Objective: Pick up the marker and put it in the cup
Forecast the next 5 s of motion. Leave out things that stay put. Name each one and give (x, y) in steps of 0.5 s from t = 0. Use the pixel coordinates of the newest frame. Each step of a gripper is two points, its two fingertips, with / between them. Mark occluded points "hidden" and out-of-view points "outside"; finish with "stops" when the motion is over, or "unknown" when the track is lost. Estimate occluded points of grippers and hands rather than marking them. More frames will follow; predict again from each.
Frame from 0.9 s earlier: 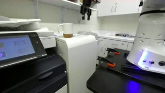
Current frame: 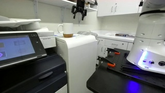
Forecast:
green and white marker: hidden hidden hidden hidden hidden hidden hidden (70, 20) (71, 19) (72, 16) (70, 18)
gripper: (82, 20)/(75, 19) (76, 25)/(68, 24) (72, 30)/(65, 28) (72, 32)/(67, 30) (72, 34)/(69, 33) (69, 33)/(68, 33) (70, 31)/(69, 31) (70, 22)/(69, 22) (74, 14)/(72, 14) (74, 14)/(72, 14) (72, 17)/(70, 17)

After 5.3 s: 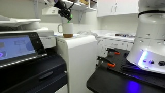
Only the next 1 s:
green and white marker: (69, 20) (69, 28) (69, 28)
gripper: (70, 19)/(69, 19) (70, 19)/(65, 18) (69, 10)/(60, 9)

